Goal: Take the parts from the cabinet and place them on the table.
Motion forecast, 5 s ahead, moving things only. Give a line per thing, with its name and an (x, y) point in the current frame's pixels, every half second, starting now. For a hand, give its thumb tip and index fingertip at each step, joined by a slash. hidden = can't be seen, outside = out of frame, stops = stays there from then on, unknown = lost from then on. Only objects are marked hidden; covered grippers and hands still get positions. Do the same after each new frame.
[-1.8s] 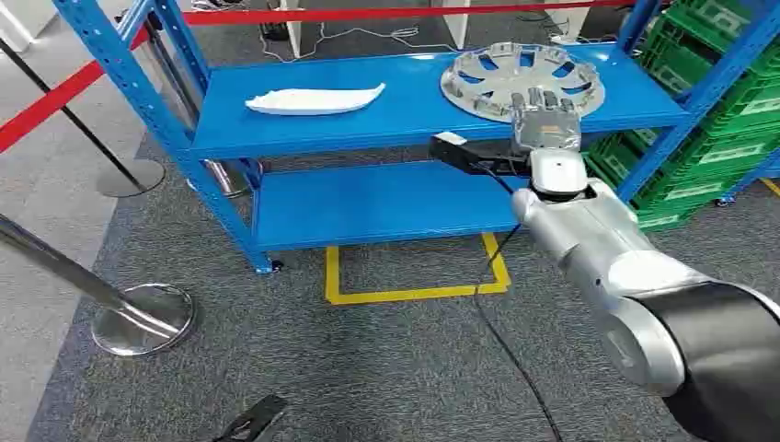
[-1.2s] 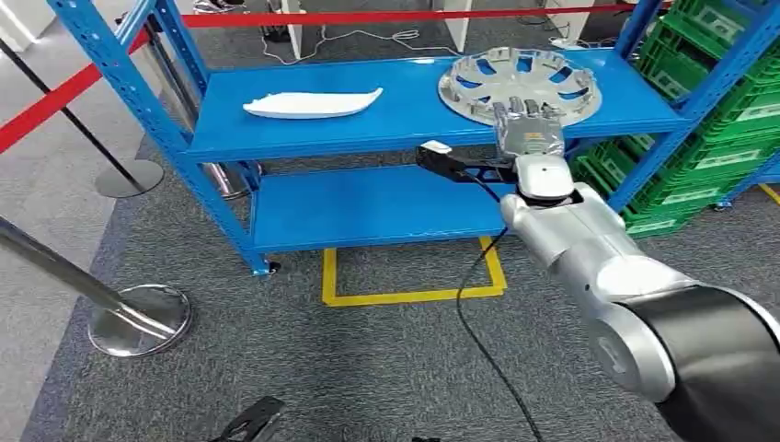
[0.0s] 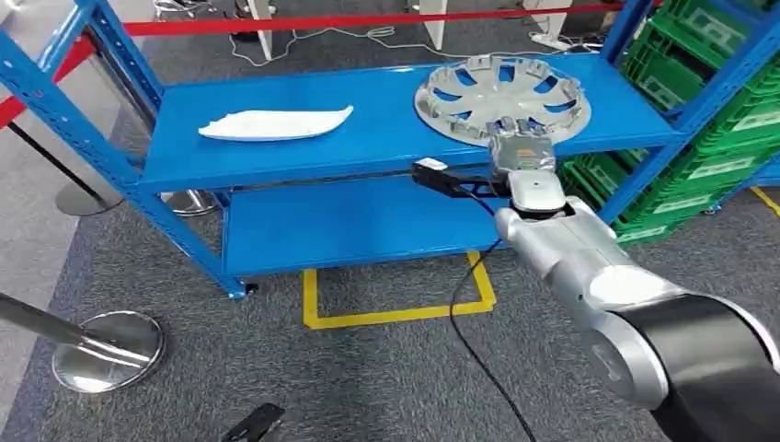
silver wheel hubcap: (502, 101) (508, 116) (530, 134) (536, 152) (539, 167) (532, 169) (531, 172) (533, 176) (536, 183) (511, 169) (492, 157)
white curved plastic cover: (275, 125) (278, 142) (290, 160) (289, 179) (279, 200) (271, 204) (273, 204) (278, 205) stops
right robot hand: (492, 143)/(492, 123) (500, 143)/(500, 123) (497, 140)/(496, 120) (502, 133)/(502, 111) (512, 137)/(514, 114) (509, 177)/(513, 155) (516, 201)/(520, 180) (526, 219)/(531, 199) (535, 232)/(541, 211) (511, 222)/(515, 201) (492, 213)/(494, 192)

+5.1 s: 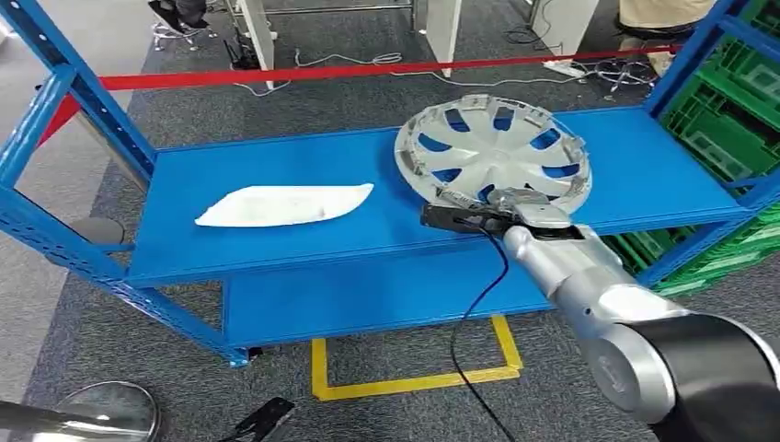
silver wheel hubcap: (492, 156) (480, 171) (480, 171) (480, 171) (480, 171) (479, 172) (482, 174) (495, 184) (501, 188) (499, 186) (483, 179)
right robot hand: (492, 212)/(495, 192) (474, 199)/(477, 176) (453, 155)/(456, 132) (453, 174)/(453, 149) (457, 195)/(459, 171) (465, 217)/(470, 196) (473, 235)/(480, 216) (479, 237)/(486, 218) (481, 238)/(489, 219) (478, 236)/(484, 216) (461, 227)/(464, 206)

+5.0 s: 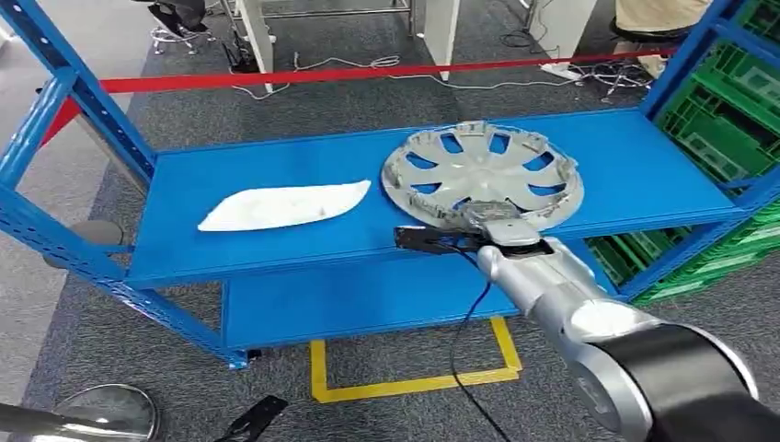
silver wheel hubcap: (483, 179) (409, 137) (396, 132) (383, 133) (373, 134) (375, 135) (375, 137) (375, 140) (374, 146) (352, 156) (311, 161)
white curved plastic cover: (283, 206) (269, 211) (271, 215) (266, 212) (263, 210) (265, 212) (265, 215) (261, 218) (263, 217) (270, 220) (268, 227)
right robot hand: (461, 227)/(464, 206) (391, 144)/(388, 118) (372, 133)/(362, 99) (360, 119)/(344, 78) (348, 107)/(327, 61) (341, 106)/(319, 58) (335, 106)/(314, 59) (340, 113)/(320, 68) (350, 129)/(333, 73) (345, 142)/(339, 69) (333, 145)/(339, 71)

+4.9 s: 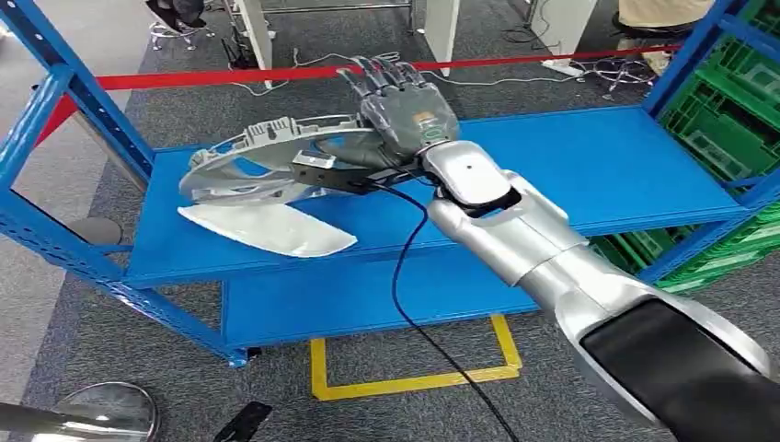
silver wheel hubcap: (311, 161) (312, 161) (312, 161) (312, 161) (315, 158) (322, 150) (329, 142) (330, 142) (330, 142) (331, 142) (328, 123)
right robot hand: (334, 145)/(339, 71) (330, 145)/(340, 71) (328, 145)/(342, 71) (328, 145)/(342, 71) (330, 142)/(346, 76) (335, 134)/(353, 87) (339, 127)/(360, 98) (340, 126)/(361, 98) (340, 126)/(361, 98) (342, 126)/(363, 98) (347, 110)/(371, 80)

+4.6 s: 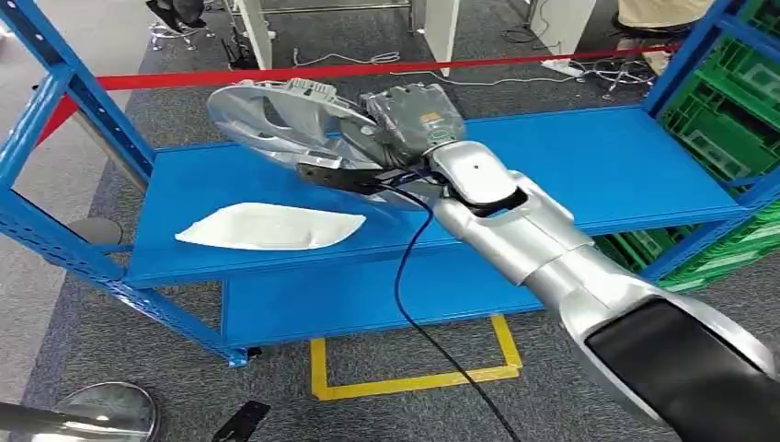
silver wheel hubcap: (331, 142) (328, 120) (324, 98) (324, 84) (347, 100) (353, 100) (353, 101) (355, 102) (357, 107) (360, 105) (359, 99)
white curved plastic cover: (271, 227) (271, 227) (271, 227) (271, 227) (266, 223) (260, 206) (270, 179) (272, 154) (288, 135) (268, 127) (253, 127)
right robot hand: (342, 126)/(363, 98) (348, 108)/(372, 77) (354, 90)/(381, 57) (362, 77)/(391, 44) (383, 94)/(411, 62) (388, 92)/(417, 61) (389, 92)/(417, 61) (394, 90)/(420, 61) (397, 95)/(422, 67) (405, 93)/(431, 67) (408, 88)/(436, 63)

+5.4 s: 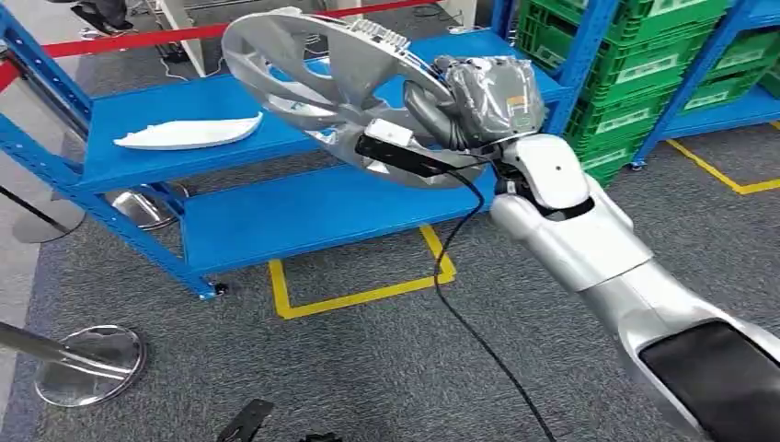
silver wheel hubcap: (361, 100) (360, 100) (361, 98) (373, 95) (400, 93) (424, 92) (459, 83) (453, 78) (458, 72) stops
white curved plastic cover: (190, 133) (113, 148) (42, 165) (5, 177) hidden hidden hidden hidden hidden hidden hidden
right robot hand: (408, 88)/(436, 63) (410, 87)/(438, 63) (411, 86)/(440, 62) (423, 86)/(452, 60) (447, 82)/(477, 59) (477, 81)/(507, 59) (503, 74)/(536, 51) (503, 70)/(537, 46) (507, 66)/(541, 40) stops

